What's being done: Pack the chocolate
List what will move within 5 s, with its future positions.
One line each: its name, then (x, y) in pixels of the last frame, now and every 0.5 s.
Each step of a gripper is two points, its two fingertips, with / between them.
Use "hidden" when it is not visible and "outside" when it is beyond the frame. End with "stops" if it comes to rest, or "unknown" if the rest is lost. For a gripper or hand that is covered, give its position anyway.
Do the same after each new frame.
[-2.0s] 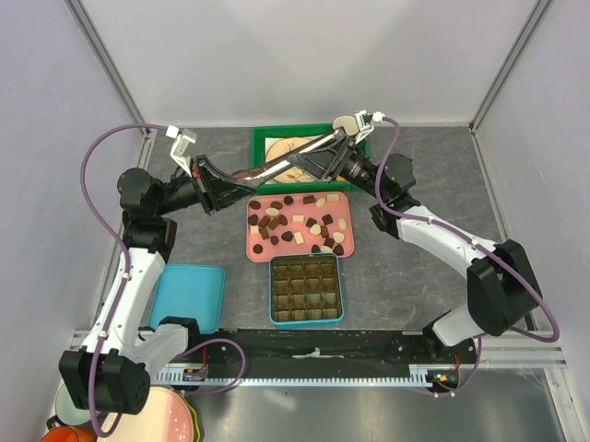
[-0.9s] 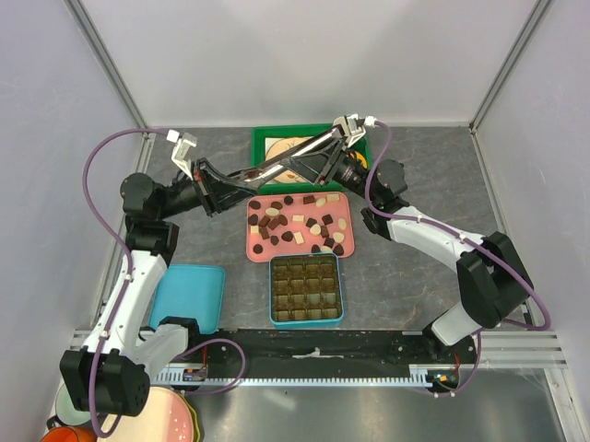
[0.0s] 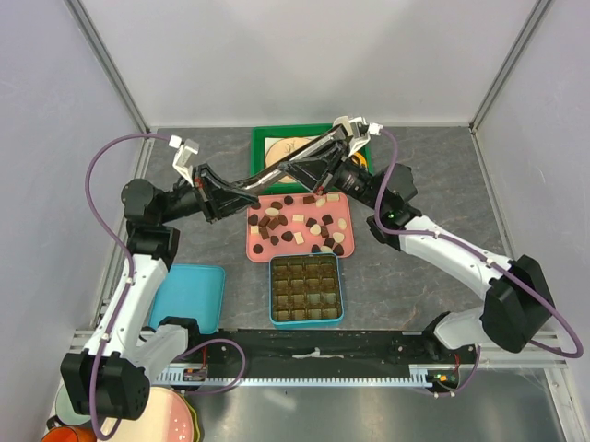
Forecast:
metal tongs: (289, 161) (290, 167) (308, 172) (290, 189) (282, 176) (278, 172) (280, 171) (285, 172) stops
robot's left gripper: (258, 197)/(258, 197) (255, 198)/(258, 217) (228, 179)/(242, 214) (256, 200)/(264, 237) (244, 191)/(260, 226) (248, 179)/(268, 212) (239, 175)/(261, 205) (239, 176)/(261, 206) (237, 175)/(260, 206) (238, 171)/(260, 202) (244, 168)/(266, 200)
robot's right gripper: (280, 164)/(281, 163) (286, 165)/(286, 165) (303, 176)/(304, 175) (284, 190)/(285, 190) (279, 175)/(280, 175) (277, 171)/(278, 171) (278, 172)/(279, 173) (279, 174)/(280, 174) (280, 177)/(281, 177) (283, 176)/(284, 176) (275, 181)/(276, 182)

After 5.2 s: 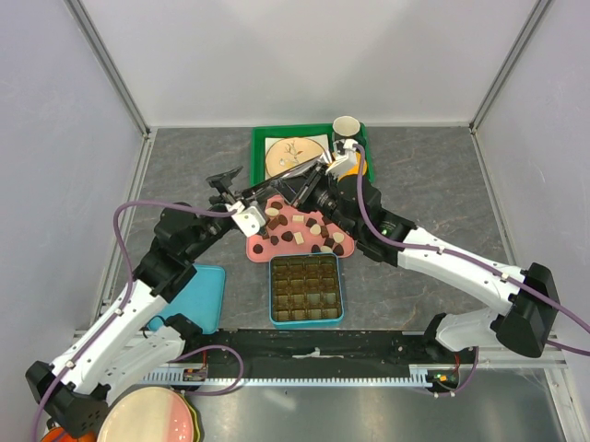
metal tongs: (285, 177) (284, 179) (283, 178) (281, 178) (280, 176) (278, 166) (267, 157) (266, 161) (266, 163) stops
robot's left gripper: (243, 166)/(266, 198) (244, 169)/(266, 201) (250, 183)/(260, 198) (248, 184)/(258, 198) (243, 183)/(253, 197) (237, 179)/(248, 192) (227, 171)/(240, 183) (227, 175)/(240, 188) stops
robot's right gripper: (274, 183)/(275, 183) (274, 185)/(276, 185) (279, 182)/(280, 183) (275, 183)/(277, 183) (271, 188)/(279, 185) (266, 194)/(276, 189) (284, 204)/(305, 191) (280, 169)/(298, 160) (266, 172)/(277, 159) (266, 184)/(277, 172) (278, 180)/(296, 169)

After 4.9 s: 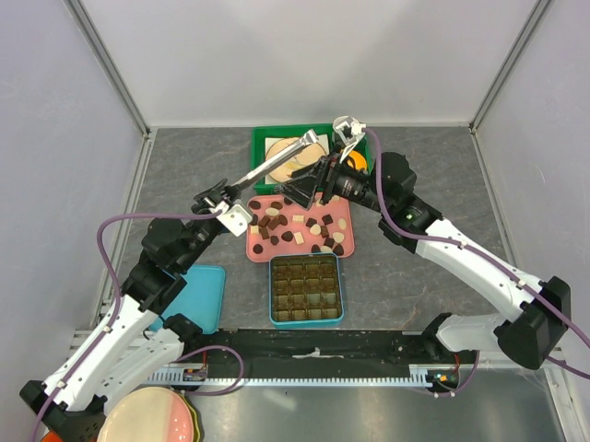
metal tongs: (268, 166) (268, 167) (269, 169) (269, 169) (269, 168) (277, 171) (291, 175) (307, 181) (300, 191) (289, 194) (280, 178)
robot's left gripper: (228, 179)/(241, 192) (229, 181)/(241, 193) (230, 182)/(242, 195) (228, 182)/(240, 195) (228, 183)/(240, 195) (230, 181)/(250, 204) (226, 185)/(250, 218) (215, 181)/(235, 198) (220, 223)/(223, 224) (208, 216)/(234, 228) (204, 219)/(230, 229)
robot's right gripper: (277, 186)/(293, 173) (271, 175)/(288, 165) (258, 174)/(275, 167) (251, 167)/(266, 162) (248, 171)/(258, 168) (258, 175)/(261, 173) (276, 175)/(279, 173) (299, 179)/(303, 177) (291, 193)/(295, 191) (279, 191)/(282, 189) (273, 174)/(276, 172)

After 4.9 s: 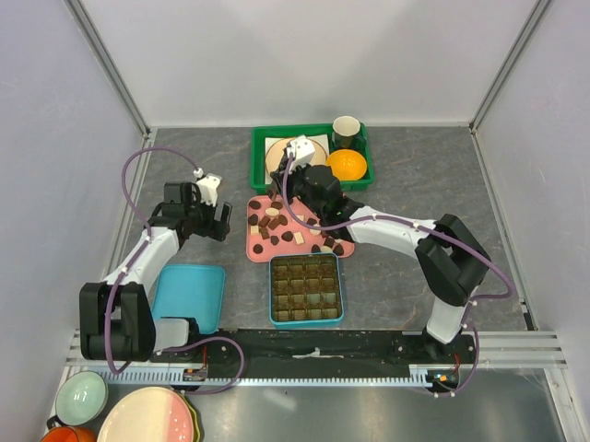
metal tongs: (281, 177) (278, 181) (278, 183) (277, 185) (277, 186) (278, 187) (280, 192) (281, 194) stops
robot's right gripper: (273, 173)/(276, 171) (269, 177)/(273, 174) (267, 180)/(275, 176) (268, 180)/(277, 175) (268, 183)/(276, 178) (266, 187)/(276, 180) (271, 191)/(281, 185) (271, 194)/(281, 188) (270, 194)/(280, 188) (277, 196)/(287, 190) (279, 194)/(284, 191)

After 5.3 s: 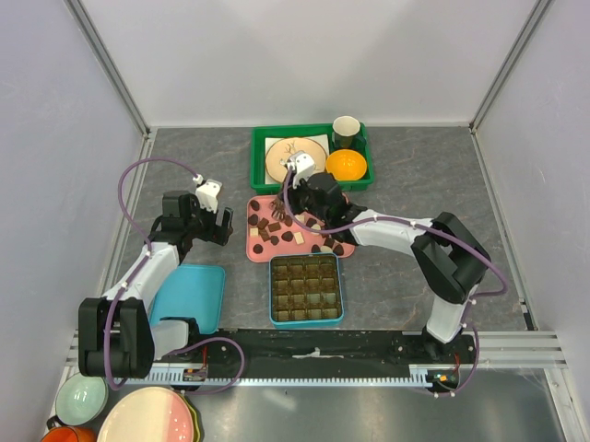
metal tongs: (286, 194) (288, 198) (291, 214) (295, 231) (294, 232) (294, 221) (290, 194) (292, 193) (293, 197) (296, 200) (297, 198)
white oval chocolate: (277, 212) (273, 217) (275, 236) (279, 259) (280, 268) stops
robot's right gripper: (281, 194)/(286, 191) (284, 182)/(289, 179) (285, 233)/(290, 229) (286, 237)/(293, 231) (284, 239)/(293, 231) (283, 218)/(292, 211) (285, 194)/(298, 188) (286, 192)/(299, 186) (285, 198)/(296, 192) (288, 201)/(299, 196) (293, 201)/(299, 198)

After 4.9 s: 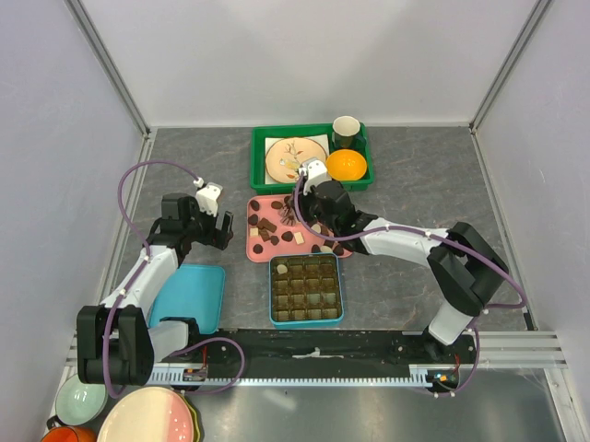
metal tongs: (297, 200) (299, 194) (306, 209) (313, 226) (311, 230) (311, 231) (309, 220) (309, 202) (306, 191) (300, 188) (293, 184)
brown oval chocolate: (289, 219) (291, 215) (295, 232) (299, 250) (298, 257) (297, 266) stops
robot's left gripper: (207, 223)/(232, 233) (207, 222)/(232, 233) (207, 224)/(232, 235) (208, 225)/(233, 236) (208, 223)/(233, 235) (209, 223)/(233, 235) (209, 223)/(233, 235) (208, 223)/(233, 235) (215, 216)/(239, 230) (236, 214)/(257, 236) (240, 205)/(260, 230)
robot's right gripper: (292, 202)/(299, 198) (294, 195)/(299, 193) (297, 188)/(301, 186) (310, 229)/(314, 227) (309, 236)/(313, 234) (305, 237)/(313, 233) (303, 229)/(313, 225) (302, 206)/(310, 202) (299, 195)/(308, 193) (286, 188)/(294, 188) (280, 187)/(287, 188)

